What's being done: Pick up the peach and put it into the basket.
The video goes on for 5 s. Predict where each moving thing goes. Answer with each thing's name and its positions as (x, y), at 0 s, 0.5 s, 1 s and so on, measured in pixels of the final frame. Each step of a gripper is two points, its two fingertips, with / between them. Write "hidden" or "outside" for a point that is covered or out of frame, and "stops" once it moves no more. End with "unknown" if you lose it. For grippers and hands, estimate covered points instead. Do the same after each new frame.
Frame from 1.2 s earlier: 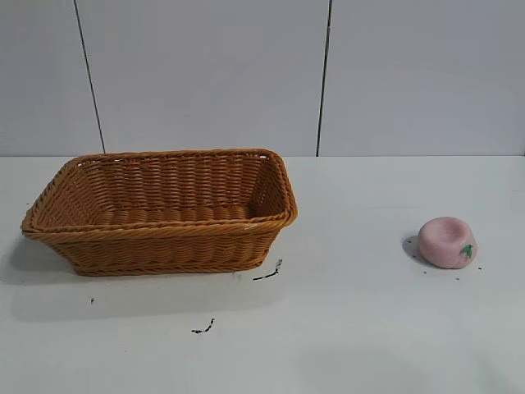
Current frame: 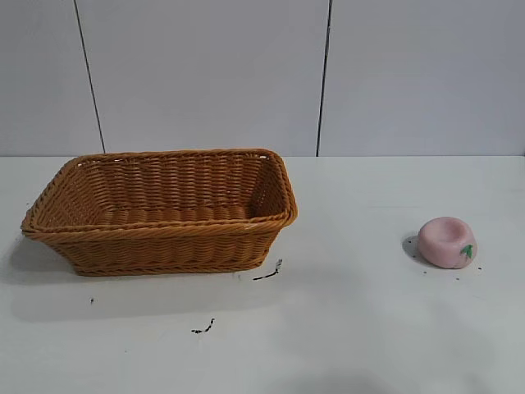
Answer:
pink peach with green leaf: (447, 242) (447, 242) (447, 242) (447, 242) (447, 242) (448, 234) (444, 170) (368, 80) (236, 94) (188, 184) (187, 212)
black robot gripper: outside (523, 148)/(523, 148) (467, 189)/(507, 188) (412, 232)/(487, 231) (413, 248)/(483, 245) (437, 243)/(472, 231) (439, 175)/(467, 160) (363, 87)/(394, 68) (232, 103)/(260, 84) (172, 186)/(213, 169) (157, 170)/(225, 155)

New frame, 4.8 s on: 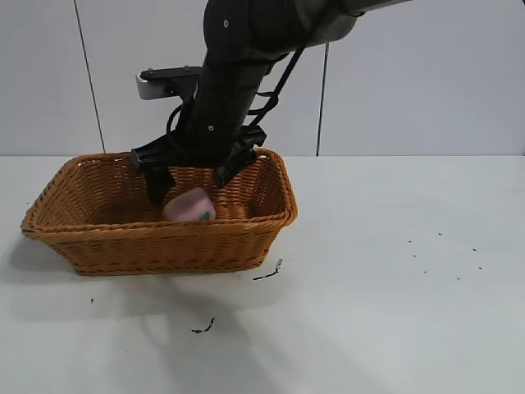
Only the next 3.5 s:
black robot gripper: (156, 206)/(220, 187) (164, 119)/(238, 109) (289, 110)/(361, 107) (409, 100)/(481, 103) (433, 51)/(511, 53) outside outside outside

